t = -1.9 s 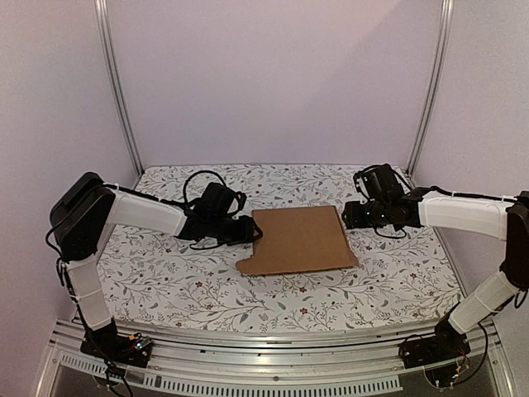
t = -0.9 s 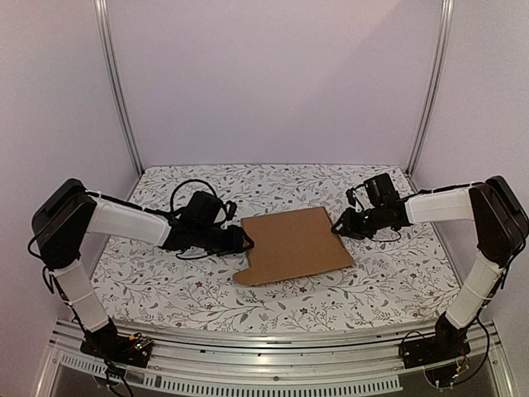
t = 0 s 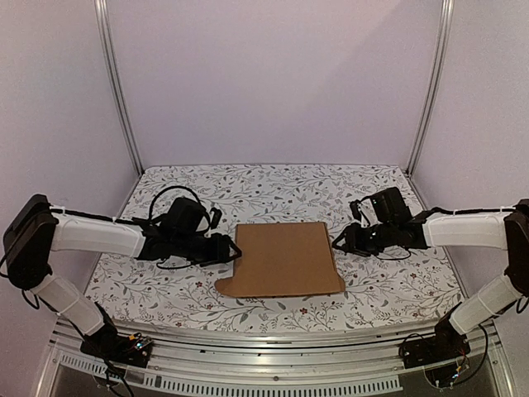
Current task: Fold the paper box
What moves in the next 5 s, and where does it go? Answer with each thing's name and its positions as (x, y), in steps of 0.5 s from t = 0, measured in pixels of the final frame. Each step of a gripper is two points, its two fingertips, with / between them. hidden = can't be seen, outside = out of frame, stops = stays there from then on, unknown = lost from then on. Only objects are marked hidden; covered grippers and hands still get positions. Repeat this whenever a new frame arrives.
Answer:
brown cardboard box: (283, 260) (283, 260) (284, 260) (288, 259) (292, 258) (292, 255) (292, 253) (281, 247) (263, 243) (249, 250) (244, 258)
robot's left gripper: (226, 257)/(241, 254) (221, 254)/(243, 251) (222, 258)/(245, 255) (231, 259)/(252, 253) (243, 258)/(261, 250) (257, 253)/(268, 244) (257, 251)/(266, 241) (243, 245)/(248, 233) (222, 240)/(221, 226) (208, 244)/(205, 230) (203, 250)/(198, 236)
robot's right gripper: (333, 245)/(342, 247) (329, 243)/(337, 245) (330, 243)/(335, 244) (338, 245)/(338, 245) (344, 246)/(344, 246) (348, 247)/(348, 247) (347, 247)/(352, 248) (340, 222)/(356, 218) (337, 242)/(348, 209) (346, 292)/(346, 236) (323, 280)/(325, 243)

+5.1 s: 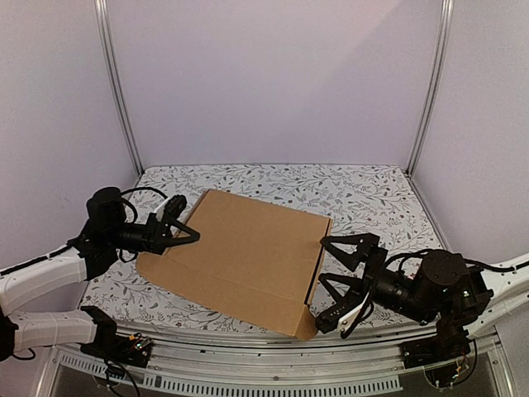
brown cardboard box: (243, 261) (242, 259) (239, 260) (239, 261) (243, 260) (247, 258) (252, 257) stops
robot's left gripper: (203, 251)/(198, 237) (201, 248)/(196, 233) (198, 247)/(191, 233) (197, 248)/(190, 233) (197, 248)/(190, 233) (198, 249)/(189, 229) (182, 243)/(190, 230) (154, 214)/(174, 207) (156, 209)/(176, 203) (160, 210)/(178, 204) (177, 222)/(193, 220)
robot's right gripper: (319, 276)/(321, 240) (319, 279)/(319, 247) (316, 283)/(313, 253) (305, 279)/(302, 254) (304, 273)/(303, 254) (305, 272)/(305, 253) (311, 278)/(313, 253) (308, 272)/(314, 244) (296, 277)/(302, 252) (298, 289)/(303, 266) (297, 289)/(303, 268)

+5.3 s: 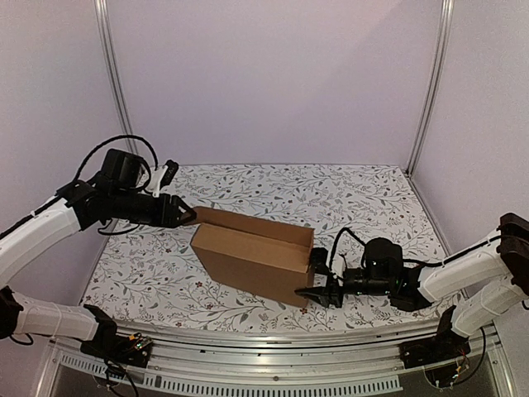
brown cardboard box: (254, 257) (254, 256) (253, 256) (253, 256) (252, 257) (252, 260) (253, 262) (256, 259) (259, 255) (263, 250) (264, 247)
robot's left gripper: (184, 216)/(196, 216) (193, 218)/(196, 218) (197, 214)/(197, 214) (197, 223)/(197, 223) (194, 227)/(195, 227) (194, 236)/(194, 236) (193, 242)/(193, 242) (196, 238)/(196, 238) (202, 237)/(202, 237) (205, 239)/(205, 239) (207, 238)/(207, 238)
robot's right gripper: (297, 290)/(302, 268) (297, 291)/(302, 270) (296, 291)/(301, 270) (297, 292)/(302, 270) (296, 292)/(302, 270) (296, 290)/(302, 269) (295, 290)/(302, 269) (302, 282)/(319, 252) (318, 245)/(340, 224) (310, 221)/(329, 214) (315, 226)/(325, 222)

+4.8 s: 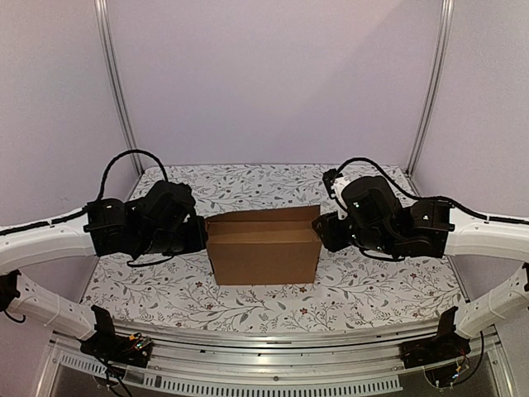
robot's left gripper: (207, 238)/(207, 238) (207, 238)/(207, 238) (207, 239)/(208, 239) (207, 239)/(207, 239) (206, 238)/(206, 238) (206, 238)/(206, 238) (207, 238)/(207, 238) (205, 238)/(208, 238) (194, 243)/(215, 243) (214, 220)/(221, 222) (212, 211)/(212, 211)
robot's right gripper: (314, 225)/(328, 220) (319, 224)/(324, 223) (321, 224)/(321, 224) (320, 233)/(320, 233) (316, 236)/(332, 231) (315, 199)/(333, 194) (309, 205)/(310, 205) (309, 219)/(309, 219) (306, 219)/(307, 219) stops

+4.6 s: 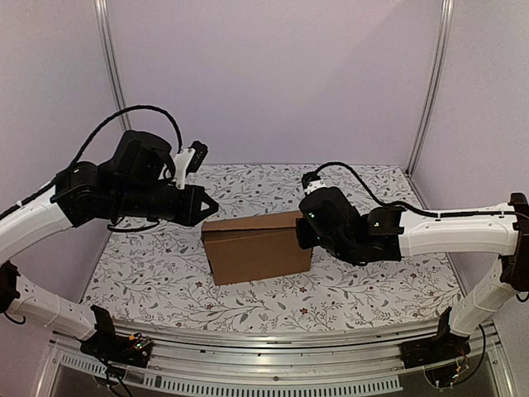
robot's left gripper: (216, 208)/(217, 208) (213, 221)/(213, 221) (215, 233)/(215, 233) (214, 233)/(214, 233) (214, 232)/(214, 232) (214, 233)/(214, 233) (209, 224)/(209, 224) (204, 205)/(204, 205) (214, 224)/(214, 224) (230, 247)/(230, 247) (237, 248)/(237, 248)
robot's right gripper: (304, 219)/(304, 219) (304, 220)/(304, 220) (304, 221)/(304, 221) (309, 217)/(309, 217) (308, 220)/(308, 220) (306, 221)/(306, 221) (306, 218)/(306, 218) (305, 262)/(305, 262) (307, 250)/(307, 250) (288, 229)/(288, 229) (292, 250)/(292, 250)

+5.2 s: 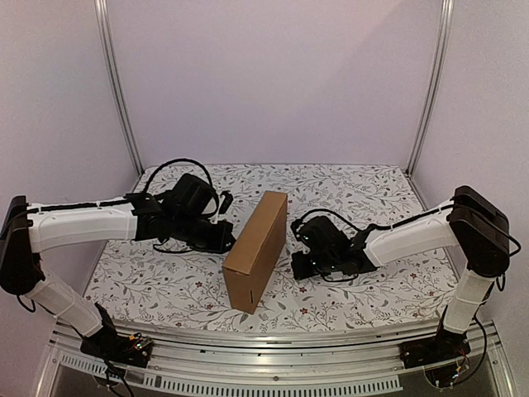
brown cardboard box: (255, 251) (258, 251) (255, 251) (242, 261) (233, 269) (231, 272) (233, 272) (243, 267) (262, 253) (275, 242) (278, 239)
robot's left gripper: (237, 246)/(237, 246) (244, 242)/(244, 242) (249, 242)/(249, 242) (245, 240)/(245, 240) (226, 227)/(226, 227) (183, 226)/(183, 226) (188, 265)/(188, 265) (207, 266)/(207, 266) (228, 248)/(228, 248) (246, 233)/(246, 233) (239, 231)/(246, 228)
robot's right gripper: (294, 264)/(294, 263) (275, 270)/(275, 270) (258, 268)/(258, 268) (264, 264)/(264, 264) (286, 262)/(286, 262) (300, 250)/(300, 250) (280, 248)/(280, 248) (275, 257)/(275, 257) (292, 244)/(292, 244) (310, 233)/(310, 233) (317, 223)/(327, 223)

